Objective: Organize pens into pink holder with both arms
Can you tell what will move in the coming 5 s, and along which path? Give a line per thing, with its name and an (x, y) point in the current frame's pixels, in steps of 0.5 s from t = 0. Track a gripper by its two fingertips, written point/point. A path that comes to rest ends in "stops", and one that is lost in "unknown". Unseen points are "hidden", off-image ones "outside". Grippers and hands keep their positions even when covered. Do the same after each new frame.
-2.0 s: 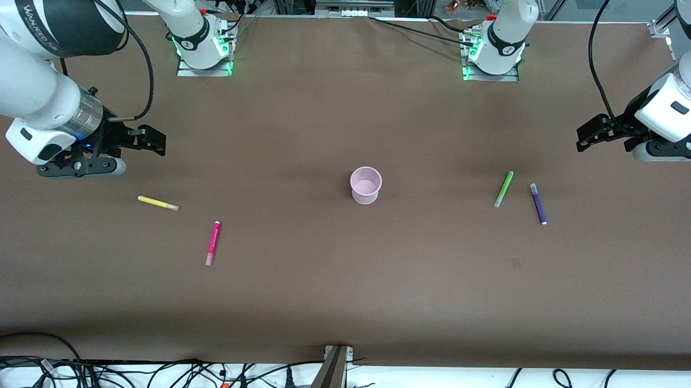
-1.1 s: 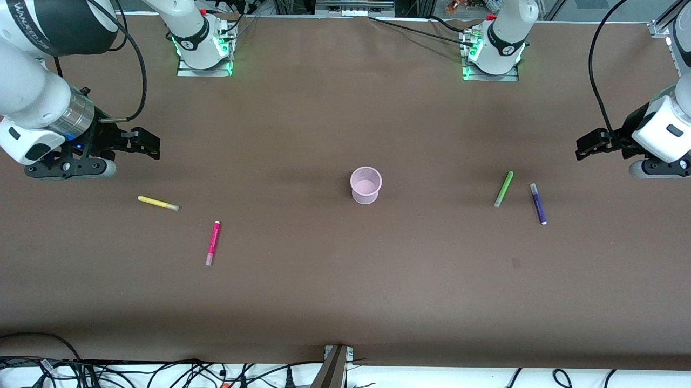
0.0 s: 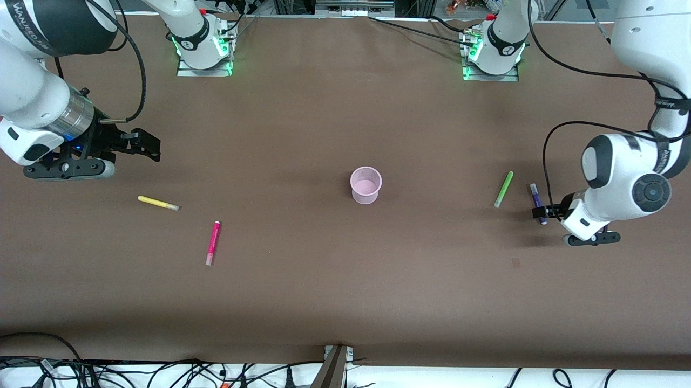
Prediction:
purple pen: (539, 204) (539, 204) (537, 204) (538, 199) (513, 192) (431, 183) (377, 195) (363, 195) (358, 190) (361, 188) (364, 187)
robot's left gripper: (535, 215)/(564, 212) (531, 219)/(559, 219) (533, 216)/(542, 216) (535, 210)/(540, 210) (513, 209)/(519, 210) (419, 191)/(425, 195) (367, 206)/(372, 211) (348, 195)/(351, 200) (348, 190)/(352, 195) (345, 180)/(358, 202) (375, 168)/(394, 196)
robot's right gripper: (116, 160)/(156, 158) (116, 160)/(156, 158) (115, 161)/(156, 159) (114, 171)/(154, 170) (128, 183)/(168, 181) (140, 187)/(178, 185) (173, 216)/(205, 214) (194, 225)/(222, 226) (204, 221)/(222, 222) (208, 222)/(221, 222) (212, 222)/(217, 223)

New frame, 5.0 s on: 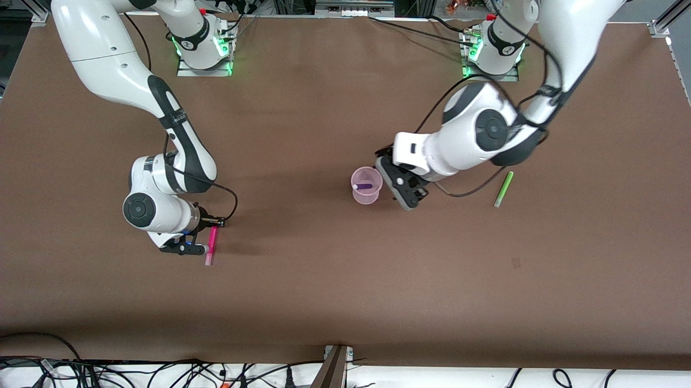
pink pen: (212, 244) (235, 231) (261, 217) (317, 191) (362, 174) (365, 178) (367, 181) stops
robot's left gripper: (379, 166)/(398, 195) (461, 146)/(485, 173) (534, 159)/(574, 178) (606, 161)/(657, 167) (614, 162)/(662, 162) (602, 146)/(648, 146) stops
robot's right gripper: (213, 222)/(218, 223) (223, 215)/(228, 216) (267, 192)/(271, 194) (331, 165)/(335, 170) (383, 149)/(386, 155) (392, 150)/(394, 155) (392, 153)/(394, 158) (387, 153)/(393, 166) (365, 159)/(380, 183) (292, 182)/(316, 197) (182, 145)/(215, 149)

